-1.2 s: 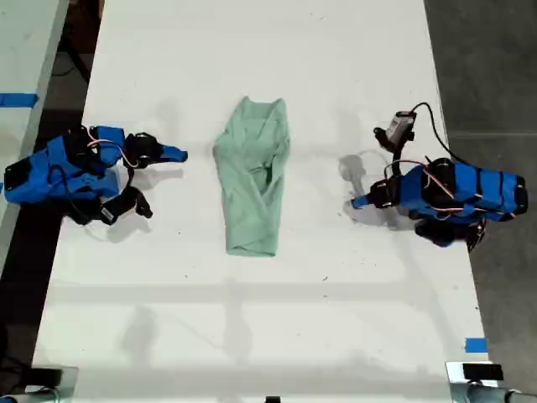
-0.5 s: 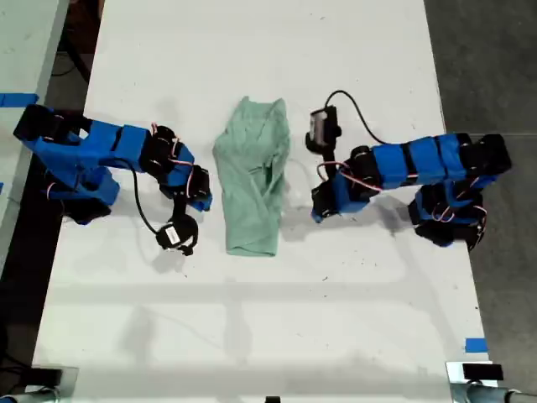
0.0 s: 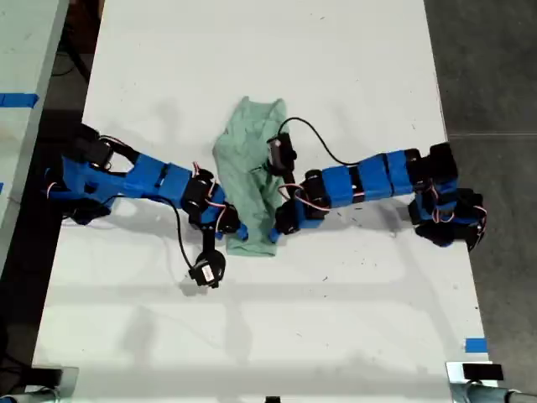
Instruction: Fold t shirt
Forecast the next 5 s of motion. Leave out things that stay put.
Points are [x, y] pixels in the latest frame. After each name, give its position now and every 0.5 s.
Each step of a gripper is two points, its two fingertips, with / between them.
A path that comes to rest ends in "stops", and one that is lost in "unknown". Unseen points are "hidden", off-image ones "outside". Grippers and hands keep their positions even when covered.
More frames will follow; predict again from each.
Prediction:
light green t-shirt: [253, 174] [253, 185] [253, 196] [251, 187] [253, 183] stops
left gripper: [246, 238]/[238, 236] [243, 251]/[238, 250] [241, 264]/[237, 264] [238, 222]/[234, 222] [249, 134]/[227, 139] [175, 103]/[171, 109] [175, 168]/[171, 173] [176, 217]/[172, 222] [181, 209]/[177, 213] [186, 200]/[183, 204] [187, 198]/[184, 202]
right gripper: [272, 239]/[274, 242] [268, 251]/[271, 254] [264, 263]/[267, 265] [265, 217]/[268, 220] [261, 139]/[264, 145] [326, 137]/[329, 143] [345, 189]/[348, 194] [361, 230]/[364, 235] stops

